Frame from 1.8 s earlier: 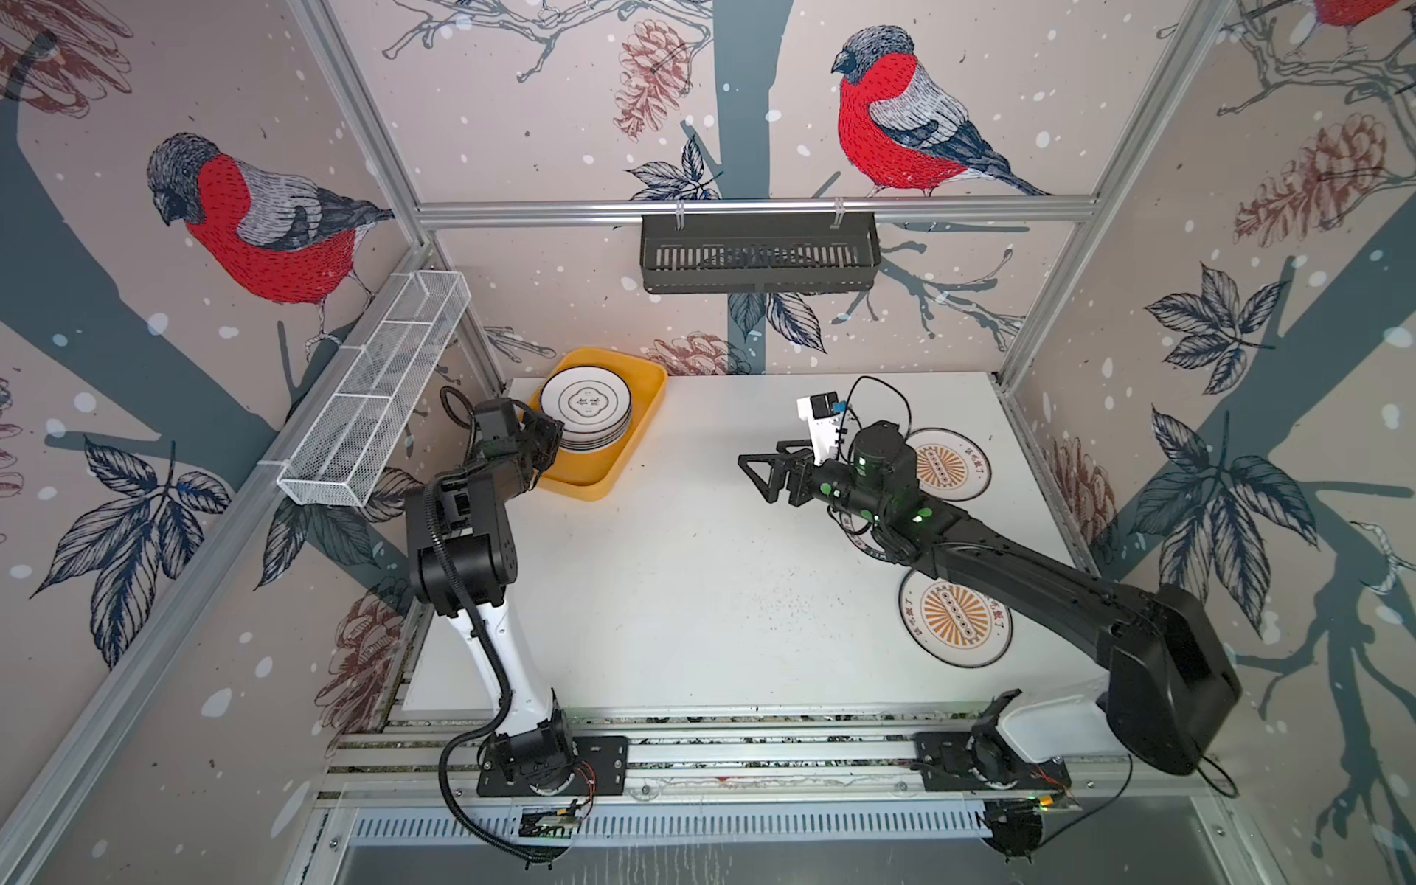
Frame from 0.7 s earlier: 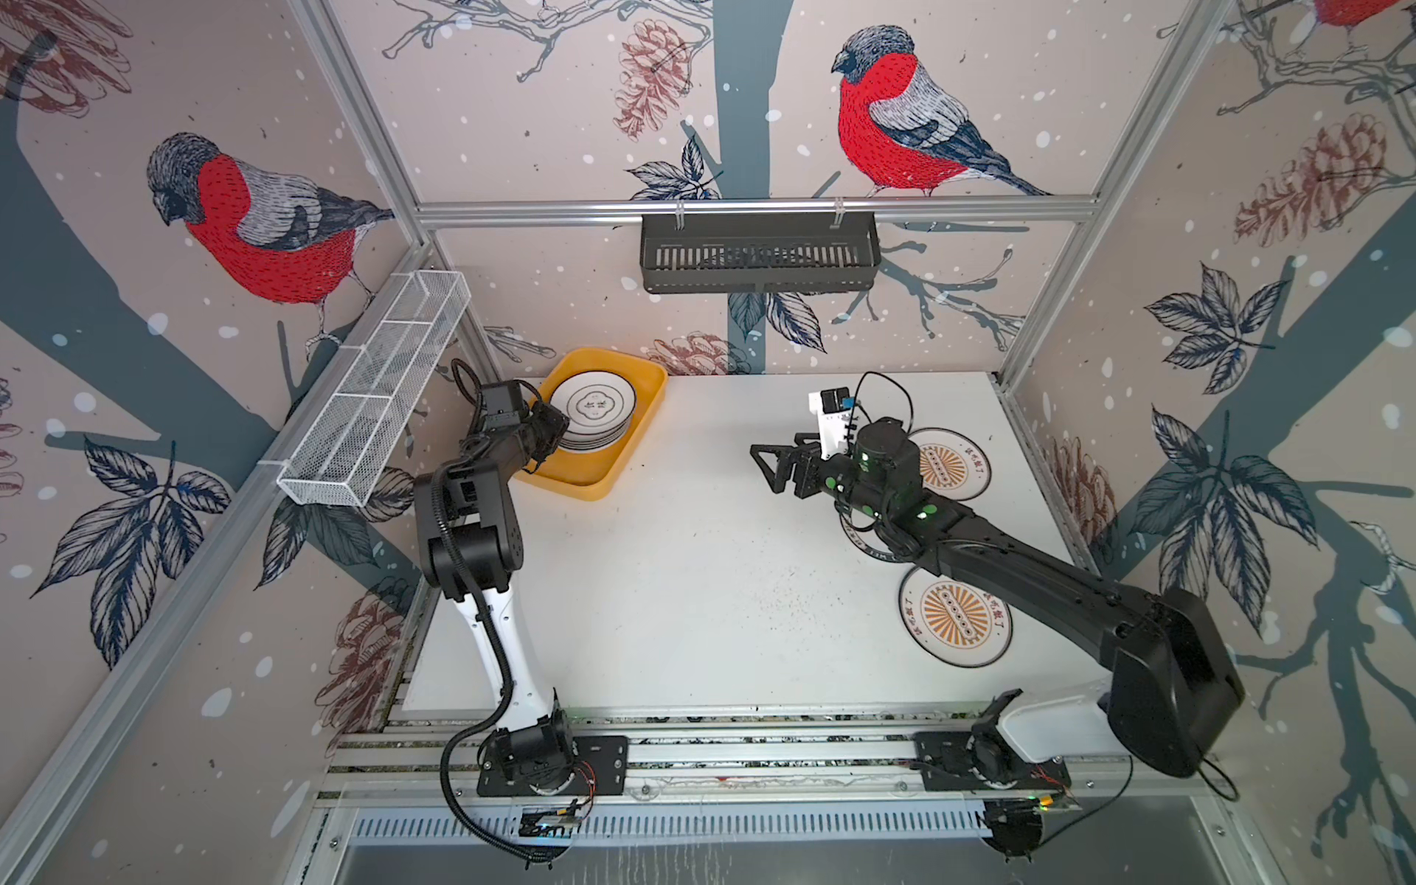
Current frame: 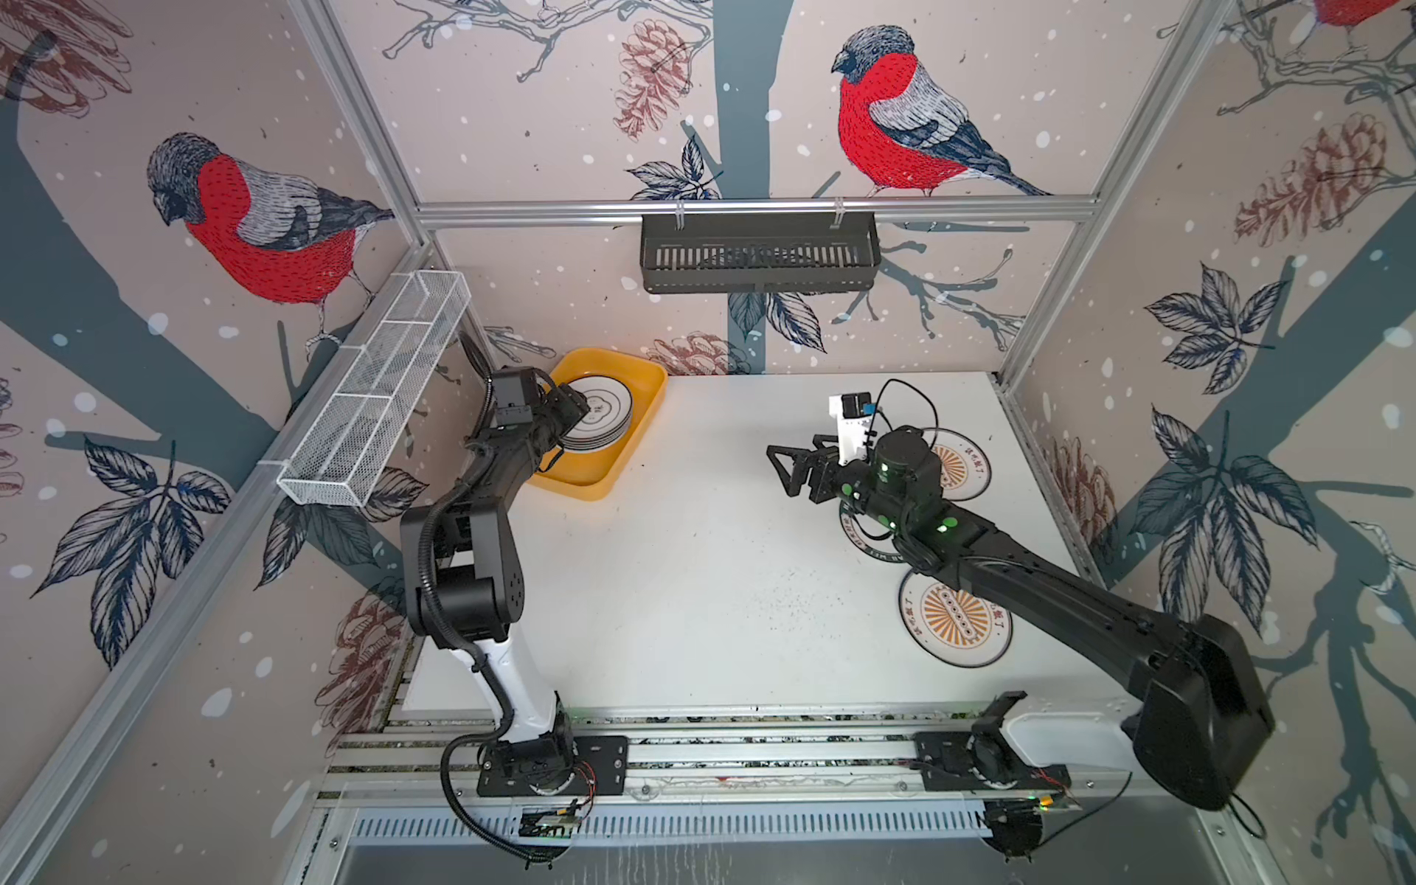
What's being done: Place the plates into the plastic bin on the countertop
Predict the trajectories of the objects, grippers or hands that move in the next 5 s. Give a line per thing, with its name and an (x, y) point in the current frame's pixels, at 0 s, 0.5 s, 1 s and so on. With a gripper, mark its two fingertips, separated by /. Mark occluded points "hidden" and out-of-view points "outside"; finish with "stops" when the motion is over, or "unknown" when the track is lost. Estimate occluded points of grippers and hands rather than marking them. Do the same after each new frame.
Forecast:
white plate with dark teal rim: (887, 518) (887, 518) (887, 518) (887, 518) (887, 518) (887, 518) (881, 516) (866, 509) (812, 477) (744, 453) (683, 430)
robot's left gripper: (561, 421)/(584, 397) (620, 422)/(657, 401) (745, 472)/(780, 461) (810, 496)/(842, 488) (831, 514)/(864, 508) (842, 515)/(859, 511) (845, 515)/(850, 513) (829, 509)/(831, 508) (775, 476)/(777, 475) (713, 452)/(714, 450) (643, 445)/(644, 444)
robot's right gripper: (771, 447)/(811, 437) (814, 440)/(857, 440) (882, 454)/(921, 475) (933, 483)/(967, 515) (926, 493)/(956, 525) (913, 497)/(942, 528) (899, 497)/(928, 526) (904, 480)/(934, 508) (885, 449)/(915, 463) (827, 444)/(858, 439) (776, 453)/(806, 440)

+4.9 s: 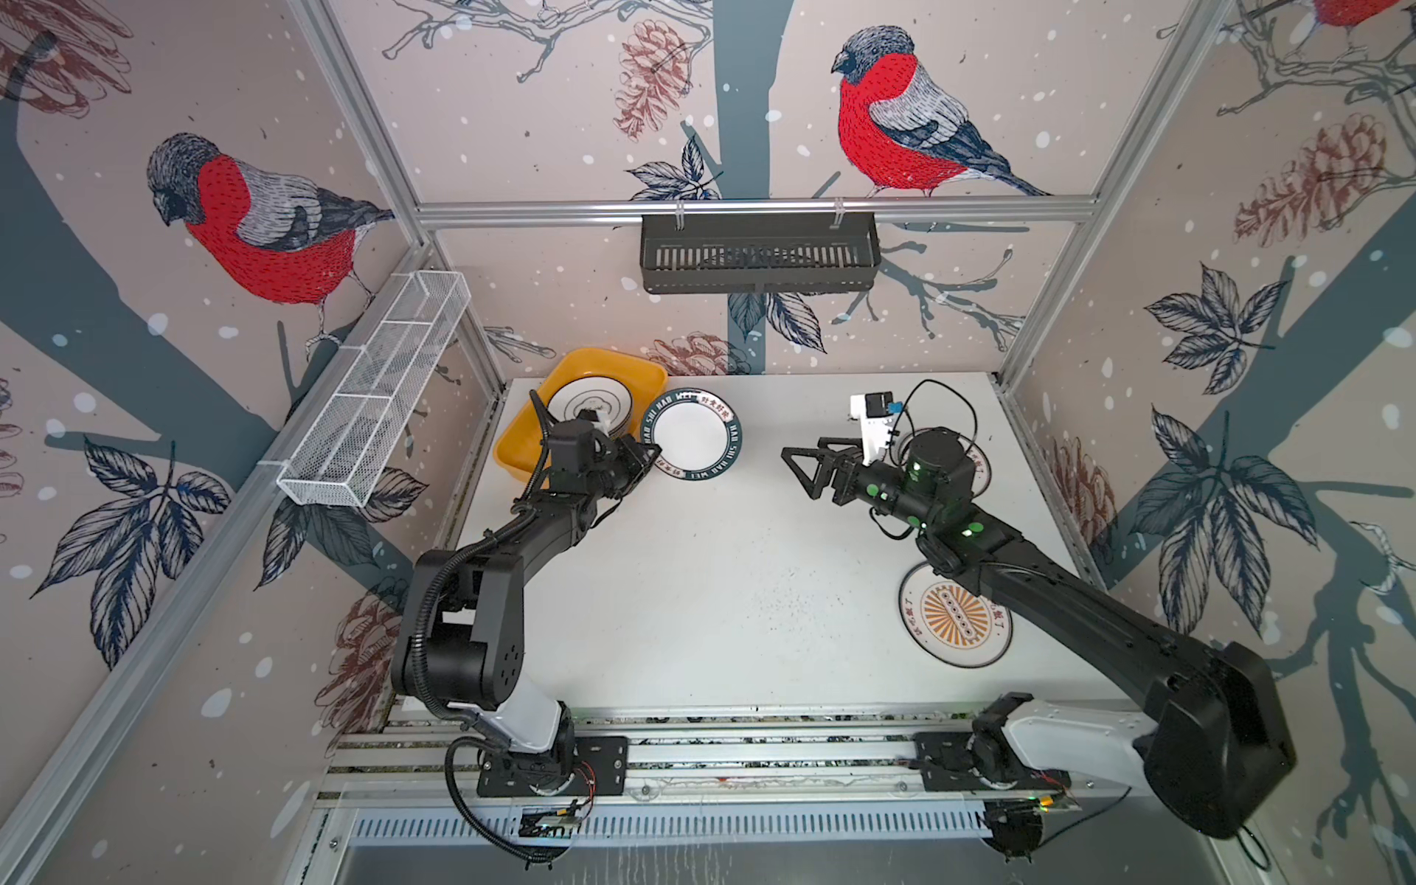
white plate with dark teal rim: (690, 434) (652, 415) (613, 397) (595, 396) (591, 405) stops
robot's left gripper: (659, 450)/(660, 448) (595, 426)/(596, 424) (574, 401)/(575, 399) (569, 418)/(570, 416) (568, 423)/(569, 421) (559, 432)/(566, 416) (546, 436)/(565, 411) (555, 422)/(587, 394) (636, 431)/(675, 410) (733, 470)/(773, 453) (753, 468)/(792, 458)
robot's right gripper: (785, 451)/(816, 440) (759, 457)/(794, 441) (755, 459)/(792, 438) (765, 449)/(809, 433) (790, 438)/(838, 427) (801, 437)/(848, 430) (816, 434)/(862, 431) (849, 425)/(893, 434) (894, 438)/(935, 458) (918, 449)/(959, 475) (937, 460)/(977, 489)

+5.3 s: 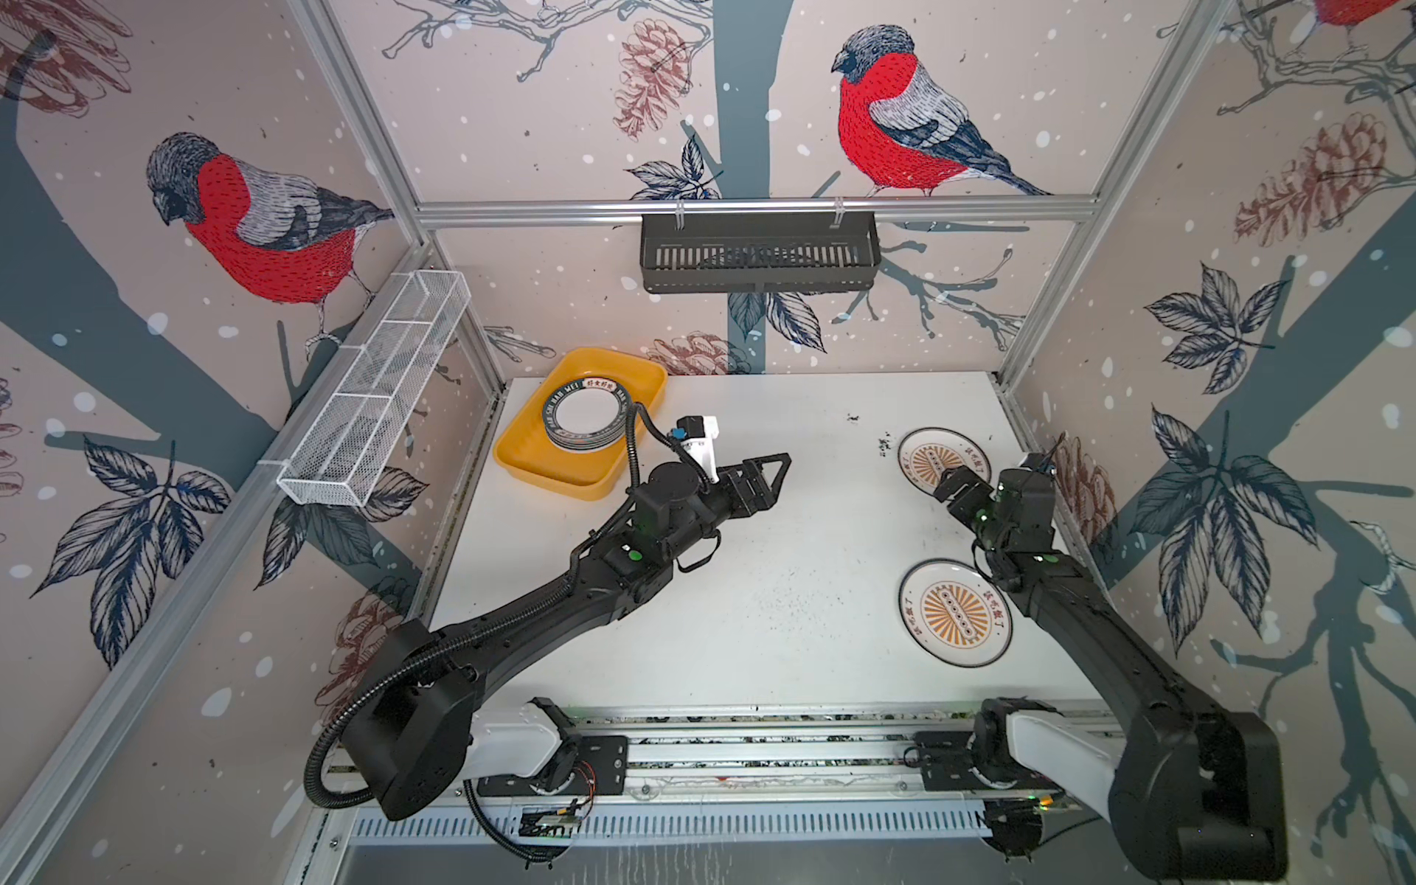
plate with orange sunburst: (942, 465) (942, 465) (942, 465) (942, 465) (942, 465) (942, 465) (941, 464) (929, 458) (901, 452) (865, 452) (829, 453)
robot's left gripper: (750, 466)/(787, 458) (800, 462)/(840, 464) (835, 487)/(874, 496) (842, 499)/(879, 511) (842, 500)/(879, 511) (846, 500)/(882, 511) (847, 502)/(883, 512) (843, 502)/(879, 510) (795, 483)/(829, 480) (768, 478)/(794, 471) (772, 472)/(785, 467)
robot's right gripper: (949, 469)/(987, 502) (965, 484)/(997, 522) (961, 484)/(984, 521) (957, 480)/(971, 514) (957, 482)/(964, 504) (956, 489)/(958, 500) (956, 495)/(957, 498) (955, 492)/(955, 494) (910, 479)/(910, 480) (856, 481)/(856, 482) (849, 481)/(849, 482)

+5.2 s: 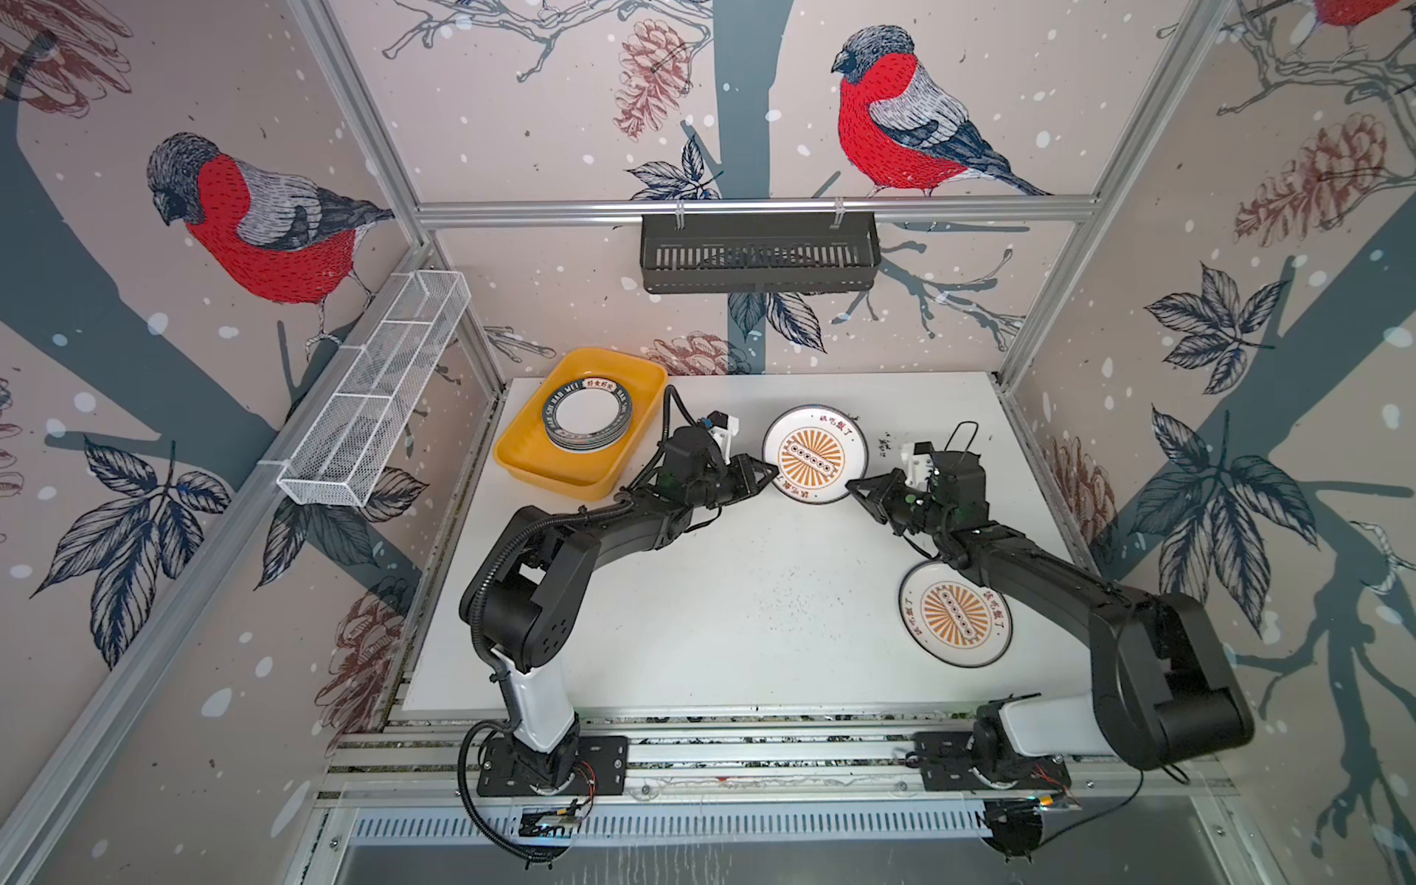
plate with orange sunburst: (814, 454) (774, 438) (733, 422) (672, 413) (611, 404) (589, 397) stops
robot's left gripper: (773, 473)/(779, 470) (763, 462)/(765, 460) (710, 445)/(711, 443) (639, 438)/(640, 436) (586, 433)/(587, 430) (564, 423)/(565, 421) (567, 426)/(567, 424) (567, 425)/(567, 423) (565, 426)/(565, 424) (556, 431)/(563, 413) (548, 438)/(566, 407)
robot's right gripper: (848, 481)/(849, 482) (840, 465)/(852, 483) (855, 429)/(879, 446) (827, 414)/(860, 414) (784, 437)/(816, 422) (775, 437)/(808, 422) (773, 429)/(809, 418) stops

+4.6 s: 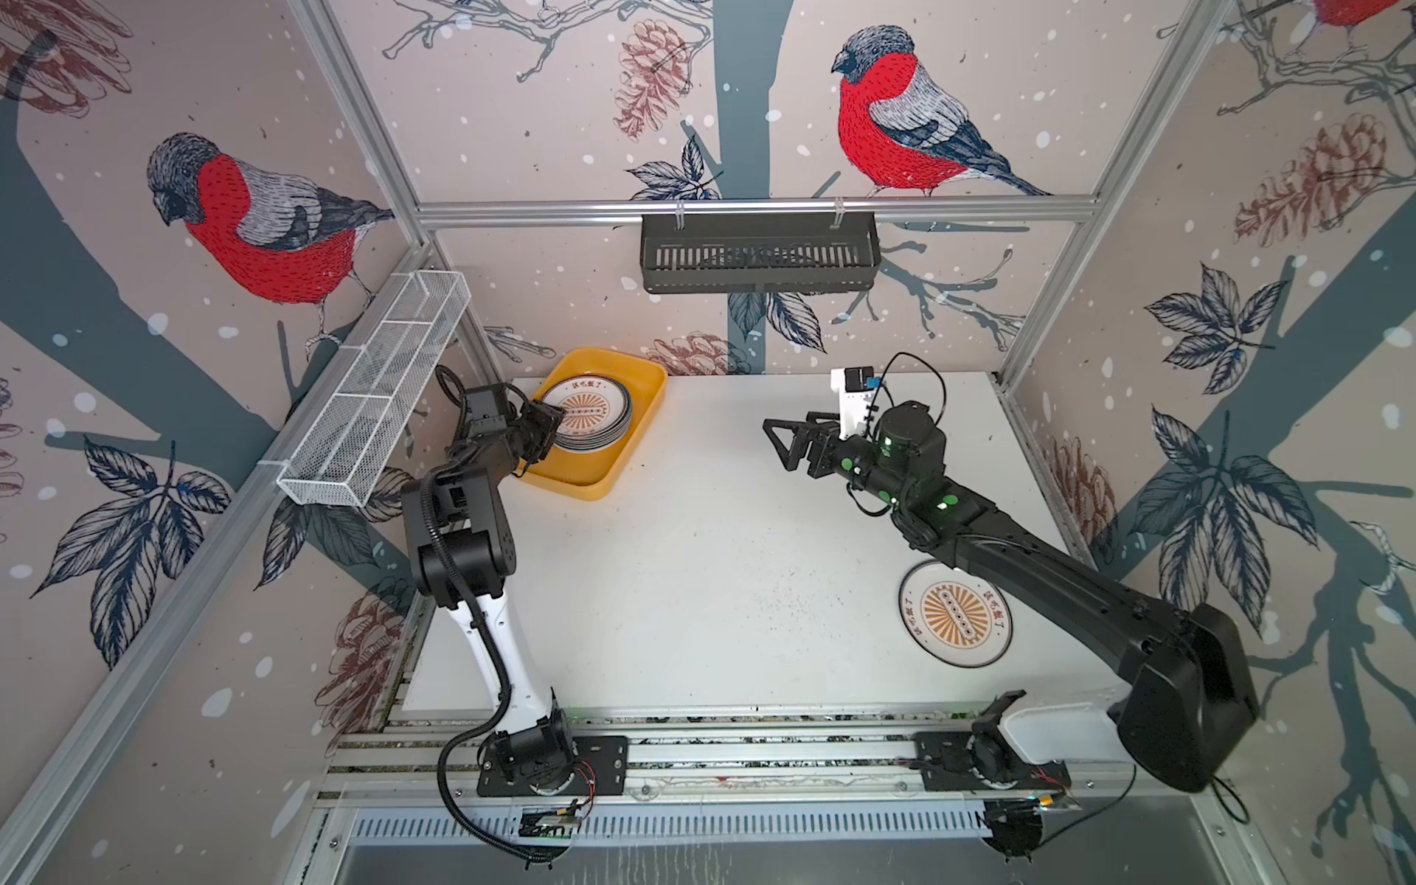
plate with orange sunburst: (956, 613) (956, 613) (956, 613) (956, 613) (956, 613) (956, 613) (952, 610) (931, 591) (904, 566) (883, 548) (872, 540)
robot's left gripper: (554, 433)/(564, 410) (546, 432)/(566, 402) (580, 421)/(617, 397) (701, 431)/(741, 434) (811, 471)/(848, 489) (852, 493)/(888, 516) (852, 495)/(888, 515) (847, 497)/(884, 517) (817, 515)/(849, 520) (821, 532)/(848, 532) (829, 532)/(843, 530)
robot's right gripper: (767, 422)/(805, 415) (776, 420)/(815, 413) (832, 414)/(872, 426) (928, 447)/(968, 480) (994, 532)/(1031, 580) (998, 573)/(1031, 625) (978, 582)/(1006, 634) (940, 573)/(968, 620) (904, 551)/(933, 592) (896, 527)/(927, 563) (886, 517)/(918, 551)

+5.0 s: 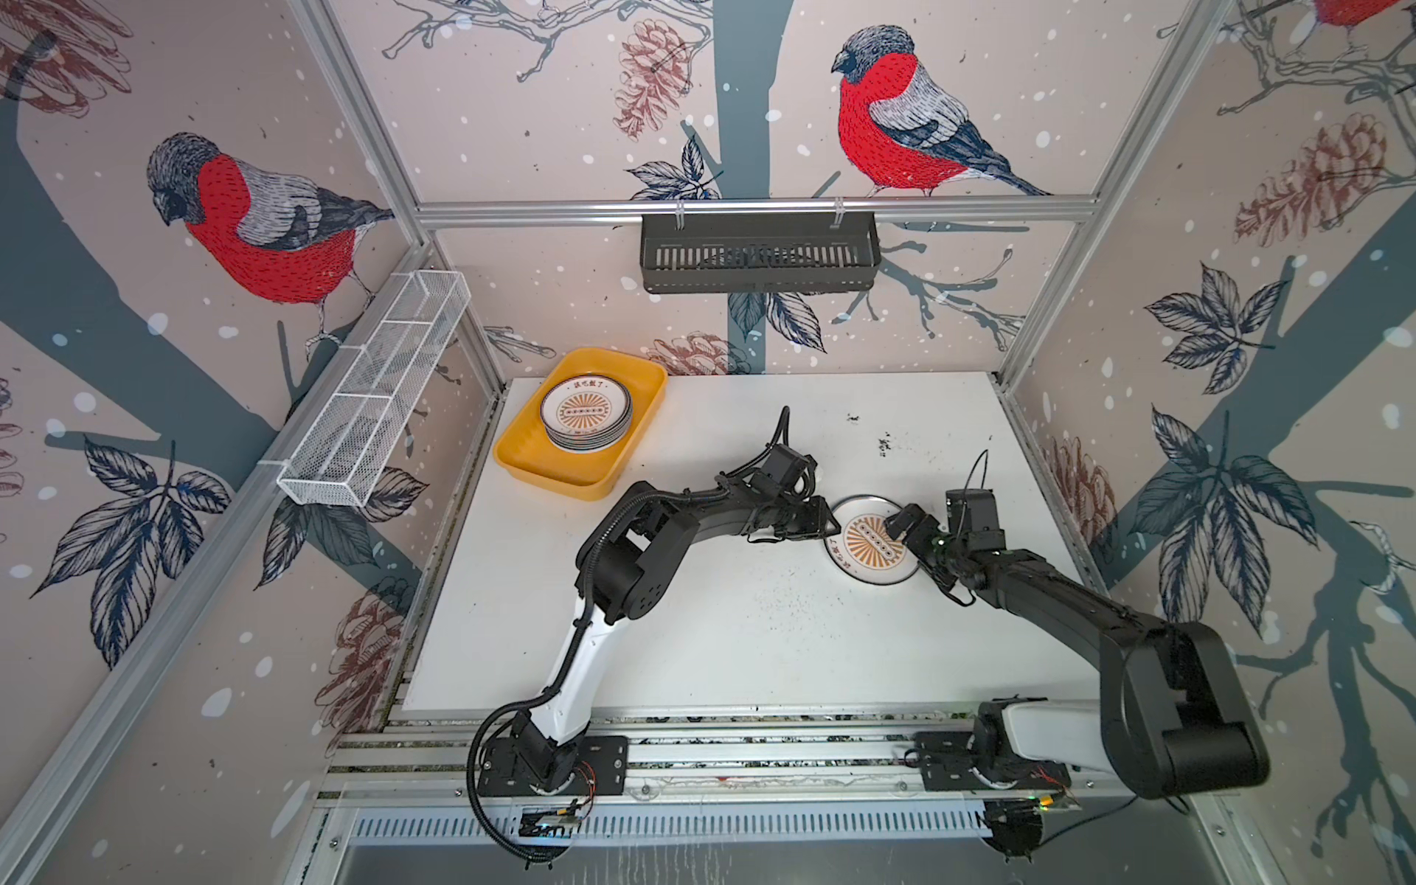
plate with orange sunburst: (872, 540) (861, 527) (832, 493) (757, 453) (678, 423) (624, 407) (592, 398) stops
robot's left gripper: (829, 531)/(841, 530) (820, 514)/(822, 514) (790, 485)/(792, 484) (716, 453)/(717, 452) (628, 433)/(630, 431) (575, 420)/(576, 418) (556, 414)/(557, 412) (553, 412)/(554, 410) (551, 418)/(552, 416) (550, 422)/(556, 411) (556, 425)/(569, 408)
robot's right gripper: (886, 516)/(918, 551) (887, 503)/(919, 535) (887, 472)/(920, 496) (836, 443)/(870, 448) (790, 450)/(823, 440) (774, 455)/(806, 440) (765, 454)/(798, 438) stops

